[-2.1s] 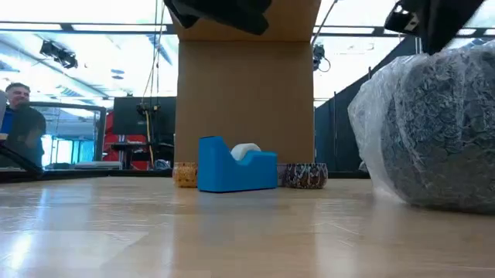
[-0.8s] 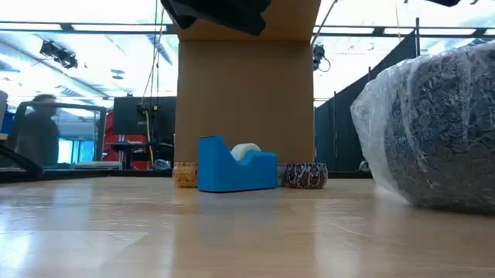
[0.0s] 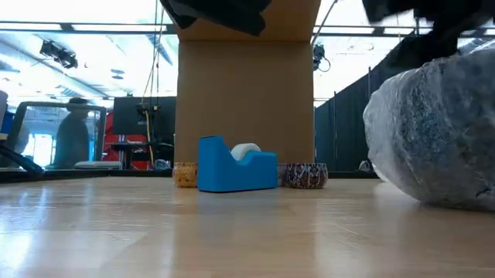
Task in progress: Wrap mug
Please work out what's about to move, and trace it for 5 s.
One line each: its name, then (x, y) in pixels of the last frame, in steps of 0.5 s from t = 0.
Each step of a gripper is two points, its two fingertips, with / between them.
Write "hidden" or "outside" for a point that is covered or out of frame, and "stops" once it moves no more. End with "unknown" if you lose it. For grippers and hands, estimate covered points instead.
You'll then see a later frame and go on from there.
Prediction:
bubble-wrapped dark bundle: (450, 128) (453, 129) (452, 130) (412, 29) hidden hidden hidden hidden hidden hidden hidden
cardboard box: (245, 97) (245, 97) (245, 97) (245, 97) (245, 97) (245, 97) (245, 99) (251, 95) (261, 91) (291, 91) (311, 91)
orange patterned tin: (191, 175) (191, 175) (191, 175) (191, 175) (191, 175) (191, 175) (191, 175) (191, 175) (174, 176) (168, 177) (167, 177)
pink patterned tin: (274, 175) (274, 175) (274, 175) (274, 175) (274, 175) (274, 175) (274, 175) (275, 175) (299, 176) (307, 177) (307, 177)
black patterned tin: (306, 175) (306, 175) (306, 175) (306, 175) (306, 175) (306, 175) (306, 175) (308, 175) (343, 177) (353, 177) (353, 177)
left gripper: (260, 34)/(255, 32) (259, 33)/(255, 32) (259, 33)/(254, 32) (199, 31)/(194, 30) (182, 30)/(177, 29) (171, 38)/(167, 36) (124, 76)/(128, 70) (114, 96)/(116, 92) (154, 99)/(155, 96) (201, 116)/(203, 113) (215, 138)/(216, 135)
right gripper: (425, 100)/(491, 89) (438, 97)/(493, 89) (453, 103)/(493, 98) outside outside outside (251, 69)/(271, 69) outside outside outside outside

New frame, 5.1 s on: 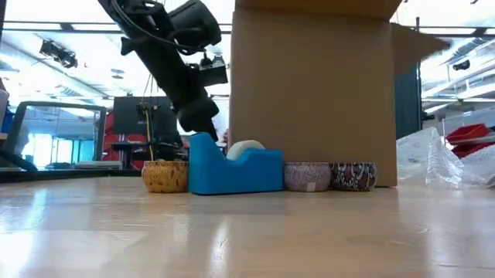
cardboard box: (314, 91) (303, 91) (293, 92) (288, 92) (288, 92) (280, 92) (257, 93) (243, 93) stops
left gripper: (216, 142)/(217, 140) (167, 95)/(170, 93) (118, 47)/(122, 46) outside outside outside (17, 86)/(22, 84) (3, 88)/(6, 84) (0, 88)/(2, 82) (63, 71)/(67, 68) (85, 71)/(90, 66)
right gripper: outside outside outside outside outside (445, 110)/(451, 110) (338, 100)/(344, 99) (287, 34)/(295, 33) (386, 61)/(392, 59) (438, 112)/(450, 108) (421, 131)/(435, 127)

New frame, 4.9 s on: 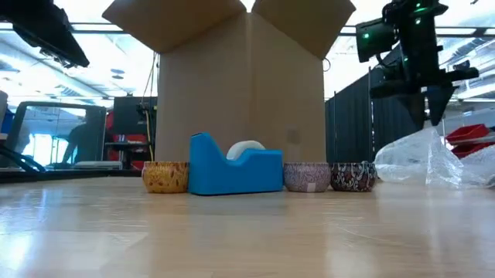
bubble wrap sheet: (441, 158) (441, 158) (415, 143) (389, 121) (381, 77) (357, 76) (368, 94) (377, 106) (360, 115) (343, 124) (345, 132)
bubble wrap sheet: (445, 165) (445, 165) (421, 154) (396, 134) (387, 89) (370, 90) (381, 117) (398, 139) (396, 158) (395, 178) (396, 187)
left gripper: (84, 67)/(89, 63) (90, 84)/(97, 79) (100, 74)/(107, 68) (114, 60)/(119, 53) outside outside outside outside outside outside outside
right gripper: (421, 130)/(435, 126) (421, 134)/(435, 130) (403, 119)/(411, 117) (381, 91)/(384, 90) outside outside outside outside outside (254, 30)/(250, 23) (271, 81)/(266, 73)

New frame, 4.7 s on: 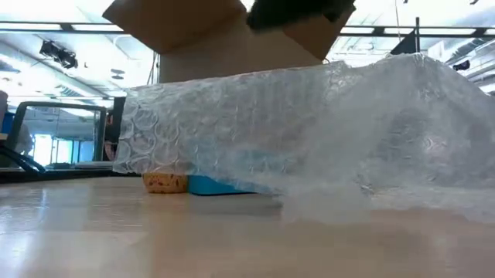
bubble wrap sheet: (336, 127) (350, 136) (368, 112) (404, 63) (415, 54) (437, 58) (453, 80) (456, 97) (449, 97) (437, 50) hidden
bubble wrap sheet: (394, 185) (397, 188) (408, 193) (432, 208) (425, 214) (407, 213) (335, 218) (313, 220) (309, 220) (259, 201) (255, 194)
left gripper: outside outside outside (226, 17)/(224, 18) (422, 79)/(400, 93) (293, 203)/(315, 198) (202, 205)/(219, 192) (235, 192)/(247, 166) (401, 196)/(418, 186) (235, 208)/(247, 210) (195, 205)/(206, 205)
right gripper: (254, 30)/(250, 23) (282, 116)/(276, 106) (288, 116)/(282, 110) outside outside outside outside outside outside outside outside

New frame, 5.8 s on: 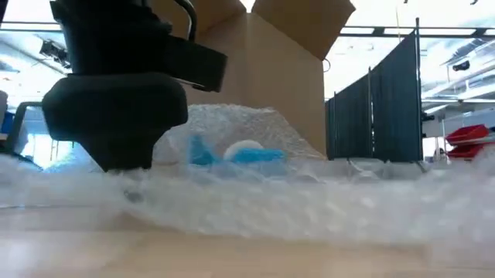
bubble wrap sheet: (247, 184) (246, 187) (245, 190) (244, 193) (244, 196) (244, 199) stops
white mug: hidden hidden hidden hidden hidden hidden (159, 8) (258, 17) (358, 44) (394, 87) (397, 120)
left gripper: (130, 199)/(139, 198) outside outside outside outside outside outside outside outside (413, 66)/(382, 70) (415, 112)/(385, 112)

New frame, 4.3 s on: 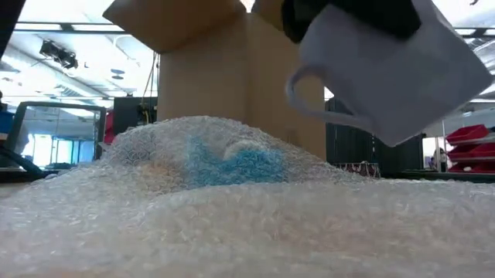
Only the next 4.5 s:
white mug: (391, 66) (398, 120) (397, 120) (408, 121) (433, 118) (440, 120) (447, 122) stops
left gripper: (410, 36)/(379, 42) (418, 112)/(387, 112) (412, 110)/(381, 110) (410, 98)/(376, 100) (401, 75)/(361, 78) (287, 63)/(268, 63) (174, 50)/(176, 47) outside outside outside

